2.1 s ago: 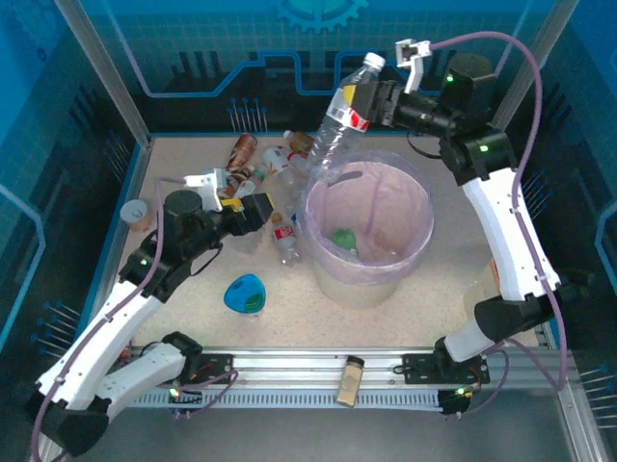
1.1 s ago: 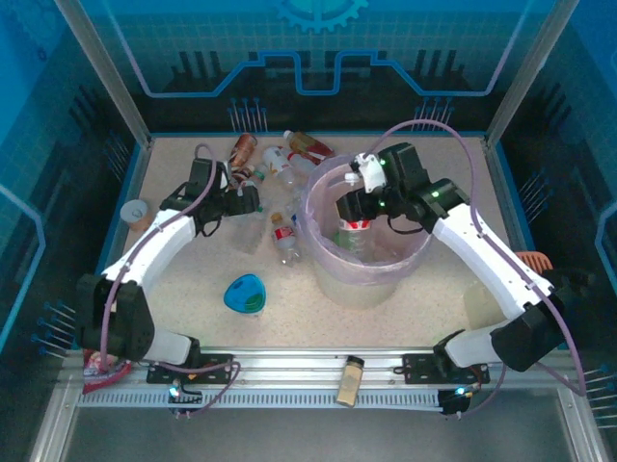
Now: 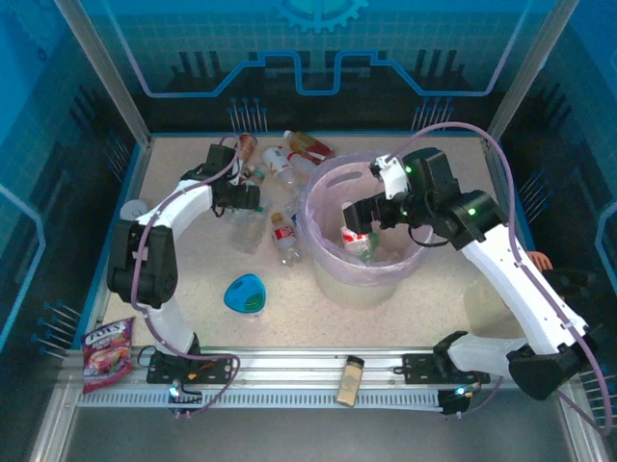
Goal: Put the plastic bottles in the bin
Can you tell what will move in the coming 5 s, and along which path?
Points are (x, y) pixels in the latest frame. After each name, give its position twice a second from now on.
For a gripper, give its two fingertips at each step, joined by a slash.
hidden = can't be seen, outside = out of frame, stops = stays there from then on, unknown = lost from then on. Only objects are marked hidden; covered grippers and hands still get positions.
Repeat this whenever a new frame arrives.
clear bottle with white and green label: (250, 229) (250, 229) (250, 228) (251, 227) (264, 207) (278, 188) (281, 187) (281, 183) (319, 171) (370, 191) (363, 224)
robot's left gripper: (223, 198)/(252, 200) (230, 234)/(259, 235) (236, 248)/(261, 250) (240, 241)/(258, 243) (242, 208)/(261, 210) (271, 210)/(288, 215) (277, 209)/(293, 215) (269, 201)/(297, 212) (261, 207)/(291, 215) (231, 202)/(263, 199) (217, 184)/(246, 182)
robot's right gripper: (347, 214)/(379, 201) (355, 209)/(387, 198) (359, 211)/(391, 200) (361, 209)/(393, 199) (336, 178)/(363, 166) (278, 160)/(302, 149) (268, 154)/(279, 152) (268, 148)/(277, 145) (330, 106)/(340, 104) (362, 159)/(376, 154) (348, 197)/(361, 193)

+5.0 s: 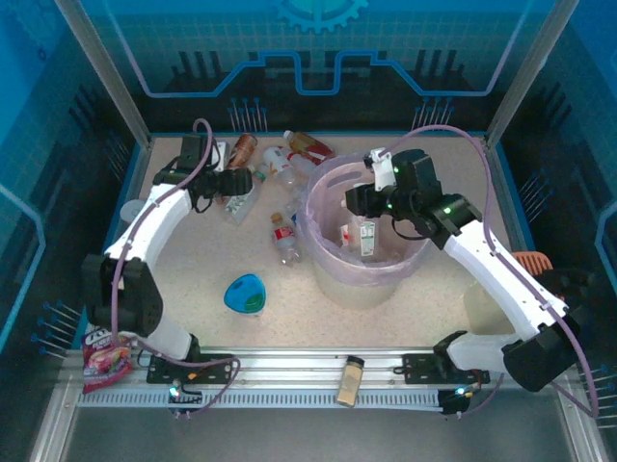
clear water bottle with red label and white cap: (353, 233) (351, 233) (361, 244) (365, 248) stops
clear bottle with white and green label: (363, 224) (362, 230) (378, 240) (384, 244) stops
brown Nescafe bottle: (240, 156) (240, 156) (240, 156) (240, 155) (240, 153) (251, 155) (270, 157) (289, 160) (298, 153) (313, 142) (368, 147)
green plastic bottle: (364, 244) (358, 244) (350, 236) stops
robot's left gripper: (216, 183)/(245, 182) (214, 155)/(246, 154) (215, 152)/(245, 152) (222, 161)/(248, 160) (229, 167)/(241, 167) (225, 155)/(235, 155) (239, 150)/(249, 150) (284, 183)/(294, 186) (287, 184)/(296, 187) (260, 188)/(293, 199) (236, 217)/(266, 214)
robot's right gripper: (348, 197)/(361, 193) (347, 211)/(363, 207) (358, 201)/(391, 190) (365, 205)/(397, 195) (365, 205)/(397, 195) (365, 201)/(397, 192) (332, 168)/(361, 159) (293, 146)/(322, 140) (289, 144)/(304, 143) (298, 116)/(313, 113) (367, 131)/(386, 126)

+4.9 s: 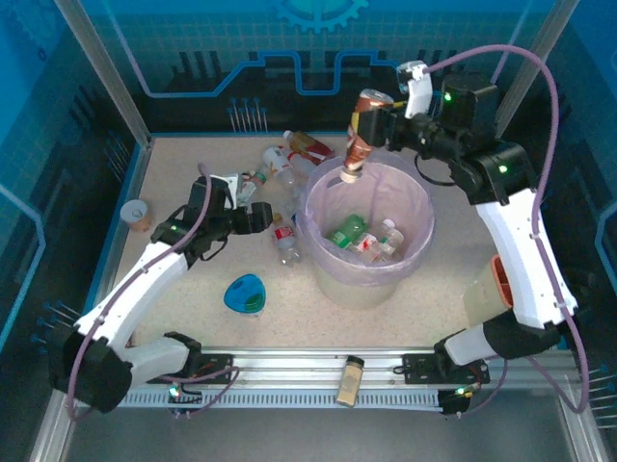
brown Nescafe bottle: (363, 135) (385, 196) (383, 225) (389, 236) (399, 235) stops
brown Nescafe bottle: (230, 187) (230, 187) (231, 186) hidden hidden hidden hidden hidden (211, 166) stops
robot's left gripper: (237, 214)/(267, 212) (234, 218)/(266, 217) (217, 208)/(250, 205) (223, 214)/(254, 212) (223, 214)/(254, 213) (226, 218)/(253, 218) (223, 212)/(250, 214) (189, 160)/(222, 161) (191, 151)/(221, 151) (196, 171)/(224, 173) (199, 180)/(223, 181)
robot's right gripper: (357, 117)/(374, 113) (372, 179)/(391, 172) (365, 218)/(381, 210) (357, 231)/(383, 218) (360, 204)/(391, 187) (357, 206)/(384, 194) (358, 207)/(383, 195) (356, 207)/(380, 196) (361, 215)/(387, 205) (364, 219)/(391, 210) (366, 222)/(392, 212)

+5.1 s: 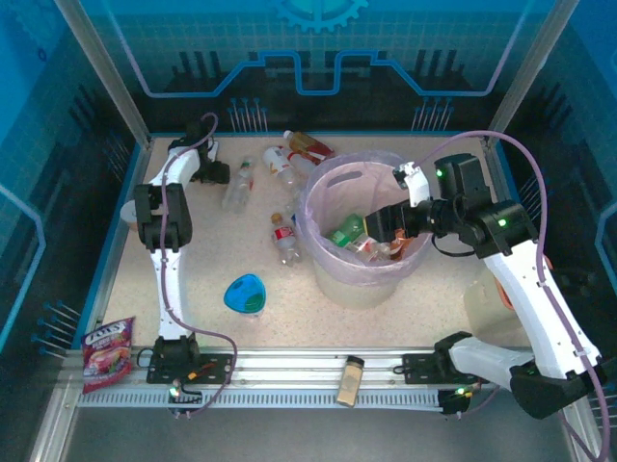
brown Nescafe bottle: (206, 165) (205, 162) (236, 148) (268, 143) (295, 168) (306, 159) (347, 132) (365, 163) (354, 206) (344, 226) (347, 231)
robot's left gripper: (200, 179)/(222, 180) (200, 175)/(217, 176) (195, 149)/(214, 148) (262, 168)/(282, 173) (286, 193)/(304, 202) (288, 186)/(311, 197) (246, 196)/(278, 200) (221, 205)/(251, 200) (218, 203)/(248, 201) (221, 202)/(252, 200) (225, 198)/(254, 197)
robot's right gripper: (366, 222)/(393, 212) (367, 221)/(393, 211) (367, 203)/(393, 194) (341, 156)/(366, 149) (292, 137)/(310, 136) (293, 137)/(299, 138) (345, 94)/(351, 93) (368, 137)/(378, 134) (338, 195)/(347, 191) (332, 209)/(345, 206) (348, 190)/(376, 179)

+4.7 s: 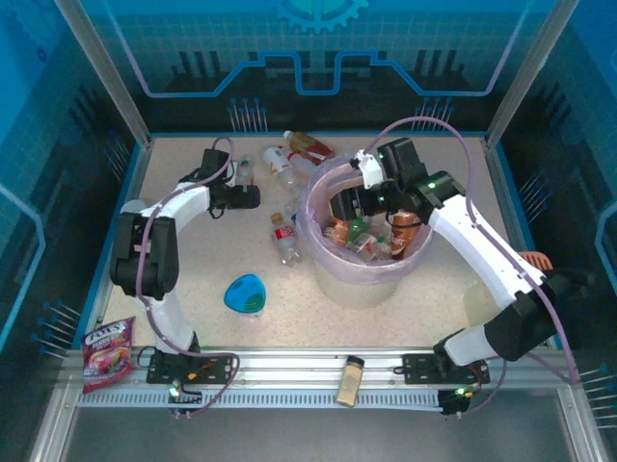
clear square bottle with red and white label: (240, 184) (240, 184) (237, 183) (266, 175) (295, 167) (307, 161) (334, 141) (378, 167) (372, 208) (359, 226) (358, 233)
robot's left gripper: (223, 201)/(253, 200) (228, 200)/(252, 199) (228, 199)/(246, 198) (253, 176)/(269, 175) (288, 195)/(302, 201) (292, 193)/(306, 201) (271, 195)/(297, 208) (258, 227)/(285, 225) (256, 252)/(283, 245) (264, 253)/(289, 246) (269, 257)/(293, 249)
robot's right gripper: (333, 208)/(355, 202) (362, 189)/(390, 178) (371, 191)/(399, 183) (351, 169)/(372, 164) (317, 137)/(336, 136) (313, 128)/(320, 129) (334, 100)/(340, 100) (384, 130)/(394, 127) (366, 184)/(376, 181) (347, 210)/(356, 208) (345, 209)/(369, 206)

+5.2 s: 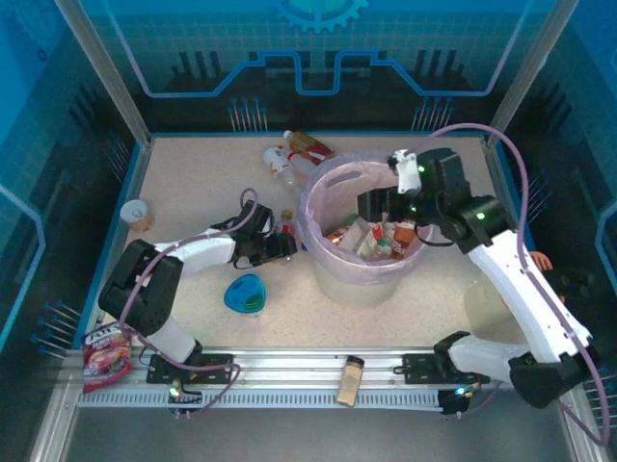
clear water bottle with red label and white cap: (370, 251) (370, 251) (370, 251) (370, 251) (370, 251) (370, 251) (370, 251) (370, 251) (371, 251) (373, 250) (388, 248)
clear bottle with white and green label: (385, 245) (385, 245) (385, 245) (385, 245) (385, 245) (385, 245) (385, 245) (385, 245) (385, 245) (388, 244) (401, 242)
brown Nescafe bottle: (404, 237) (405, 237) (405, 237) (405, 237) (405, 237) (405, 237) (405, 237) (405, 237) (405, 236) (407, 235) (422, 231)
brown Nescafe bottle: (346, 231) hidden hidden hidden hidden hidden hidden (344, 230) (344, 226) (345, 222) (361, 218)
clear square bottle with red and white label: (360, 236) (361, 233) (362, 233) (362, 233) (362, 233) (362, 233) (362, 233) (362, 235) (364, 236) (366, 236) (382, 228)
small bottle with red label and orange cap: (285, 237) (273, 218) (287, 197) (303, 178) (307, 172) (319, 160) (362, 154) (353, 208) (347, 224) (347, 229) (359, 231)
bin with purple liner: (364, 228) (364, 228) (364, 228) (364, 228) (364, 228) (364, 228) (364, 228) (364, 228) (365, 228) (368, 227) (387, 224)
robot's left gripper: (272, 257)/(292, 251) (268, 246)/(284, 241) (258, 203)/(272, 202) (298, 206)/(311, 210) (300, 197)/(313, 201) (290, 186)/(314, 194) (270, 211)/(294, 210) (291, 216)/(311, 216) (296, 214)/(313, 215) (299, 213)/(315, 213) (326, 208)/(343, 210)
robot's right gripper: (360, 202)/(388, 197) (366, 196)/(393, 191) (336, 173)/(360, 164) (299, 165)/(321, 155) (301, 159)/(313, 155) (311, 141)/(323, 137) (370, 140)/(387, 136) (344, 201)/(361, 195) (325, 219)/(340, 219) (333, 213)/(362, 211) (396, 168)/(429, 167)

